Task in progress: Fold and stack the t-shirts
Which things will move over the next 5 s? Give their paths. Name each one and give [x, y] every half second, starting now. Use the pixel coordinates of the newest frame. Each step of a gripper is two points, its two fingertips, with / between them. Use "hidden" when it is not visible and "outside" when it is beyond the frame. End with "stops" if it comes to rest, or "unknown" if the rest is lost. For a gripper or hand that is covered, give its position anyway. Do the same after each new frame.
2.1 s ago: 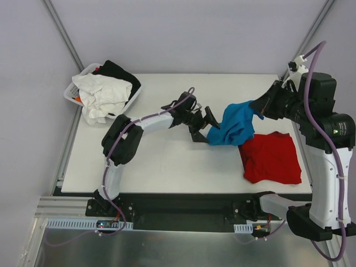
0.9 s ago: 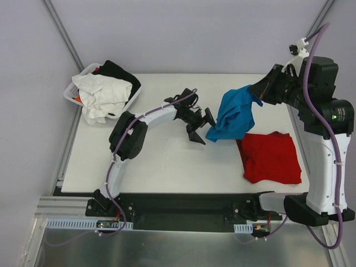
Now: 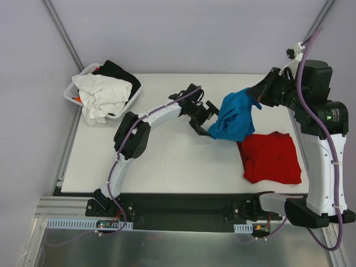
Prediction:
blue t-shirt: [234, 117] [233, 120] [233, 120] [225, 121] [209, 118] [207, 112] [197, 138] [188, 144] [185, 144] [185, 143] [183, 142]
robot's left gripper: [213, 135]/[225, 120] [220, 126]/[229, 112] [224, 127]/[224, 127] [198, 116]/[198, 115] [184, 98]/[184, 98] [160, 91]/[160, 91] [146, 132]/[146, 132] [151, 136]/[165, 132] [146, 134]/[166, 129] [148, 145]/[168, 141] [147, 143]/[167, 139]
robot's right gripper: [249, 91]/[249, 91] [245, 96]/[245, 96] [248, 95]/[248, 95] [246, 102]/[246, 102] [241, 106]/[241, 106] [253, 100]/[253, 100] [251, 124]/[251, 124] [224, 119]/[242, 125] [221, 140]/[238, 145] [212, 149]/[227, 153] [204, 135]/[217, 138]

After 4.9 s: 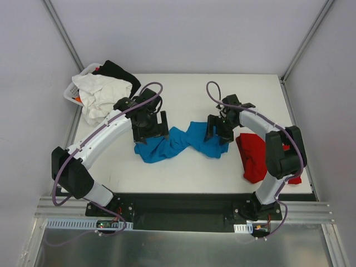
blue t-shirt: [183, 142] [183, 140] [182, 140] [182, 140] [182, 140] [181, 139] [191, 134] [202, 135] [204, 138] [206, 143] [208, 148]
robot's left gripper: [147, 143]/[167, 139] [144, 143]/[165, 139] [144, 143]/[165, 139] [143, 143]/[164, 138] [141, 146]/[161, 141] [141, 144]/[162, 140] [163, 132]/[183, 129] [186, 127]/[205, 126] [198, 117]/[217, 114] [202, 134]/[219, 130] [226, 152]/[226, 152]
robot's right gripper: [205, 141]/[218, 144] [211, 131]/[211, 131] [215, 137]/[223, 139] [219, 135]/[225, 137] [215, 134]/[219, 136] [212, 127]/[212, 127] [226, 99]/[226, 99] [246, 101]/[246, 101] [238, 117]/[238, 117] [238, 118]/[238, 118] [241, 122]/[241, 122]

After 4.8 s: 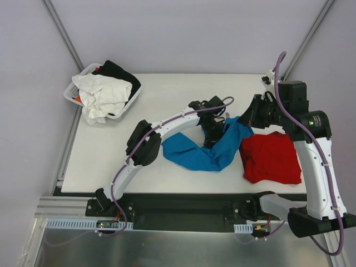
blue t-shirt: [207, 147] [210, 148] [212, 147] [210, 145] [207, 144] [197, 140] [188, 133] [183, 125] [175, 159] [180, 166] [180, 167]
robot's left gripper: [218, 151]/[229, 151] [217, 134]/[218, 134] [201, 144]/[204, 144] [200, 153]/[207, 153] [201, 159]/[205, 159] [180, 146]/[180, 145] [156, 122]/[157, 122] [137, 111]/[138, 110] [116, 148]/[116, 148] [109, 151]/[110, 151] [115, 157]/[116, 157]
robot's right gripper: [239, 120]/[239, 120] [241, 134]/[241, 134] [232, 137]/[232, 137] [240, 110]/[240, 110] [243, 116]/[243, 116] [235, 137]/[235, 137] [239, 126]/[239, 126] [260, 116]/[260, 116] [262, 144]/[262, 144] [276, 151]/[276, 151] [270, 156]/[270, 156]

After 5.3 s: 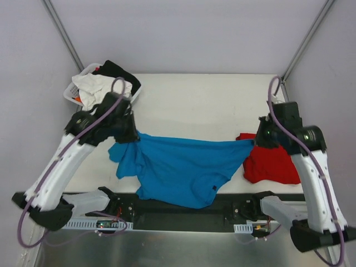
blue t-shirt: [179, 165] [186, 145] [182, 136] [183, 135] [183, 135] [183, 135] [184, 133] [188, 132] [193, 149] [195, 159] [195, 159]
robot's left gripper: [138, 138]/[139, 138] [154, 106]/[155, 106] [148, 125]/[167, 122] [147, 148]/[167, 148] [141, 168]/[160, 165] [152, 164]/[169, 158] [165, 162]/[165, 162] [167, 136]/[168, 135] [155, 178]/[158, 177] [148, 180]/[151, 180] [169, 156]/[170, 156]
robot's right gripper: [254, 142]/[254, 142] [244, 111]/[244, 111] [219, 132]/[237, 136] [217, 153]/[235, 154] [208, 156]/[224, 160] [203, 149]/[217, 155] [204, 155]/[204, 155] [214, 139]/[214, 139] [227, 171]/[227, 171] [223, 177]/[244, 181] [241, 167]/[241, 167]

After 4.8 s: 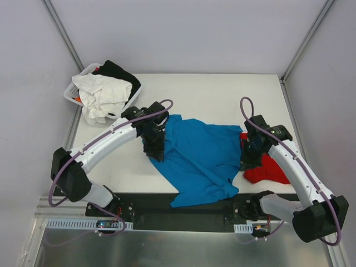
blue t-shirt: [195, 159] [195, 159] [195, 159] [195, 159] [195, 159] [195, 159] [195, 159] [195, 159] [194, 159] [192, 159] [188, 159]
folded red t-shirt: [270, 158] [270, 158] [270, 158] [277, 159] [279, 161] [281, 164] stops
robot's left gripper: [161, 161]/[164, 161] [181, 147]/[183, 147] [187, 146]/[189, 146] [183, 149]/[185, 149] [186, 143]/[189, 143] [185, 141]/[187, 141] [187, 140]/[190, 140] [147, 143]/[165, 143] [154, 147]/[161, 147] [149, 154]/[150, 153] [142, 144]/[159, 140]
robot's right gripper: [241, 170]/[241, 170] [252, 161]/[252, 161] [246, 153]/[246, 153] [249, 152]/[249, 152] [256, 154]/[256, 154] [242, 129]/[248, 141] [225, 128]/[234, 138] [222, 137]/[231, 146] [219, 142]/[230, 152] [218, 143]/[229, 153] [218, 138]/[230, 149]

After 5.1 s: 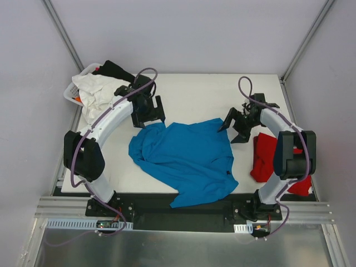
robot's left gripper: [146, 127]/[164, 122] [160, 137]/[178, 135] [162, 142]/[180, 139] [162, 143]/[180, 141] [168, 149]/[186, 148] [169, 149]/[187, 148] [168, 151]/[186, 150] [172, 146]/[190, 144] [168, 151]/[186, 150] [166, 151]/[184, 150] [164, 153]/[183, 152]
robot's right gripper: [219, 131]/[231, 142] [221, 116]/[231, 127] [203, 118]/[213, 125] [214, 119]/[214, 119] [222, 104]/[222, 104] [217, 126]/[230, 135] [221, 120]/[222, 120] [212, 130]/[225, 139] [227, 115]/[239, 125] [214, 123]/[225, 132] [214, 125]/[214, 125]

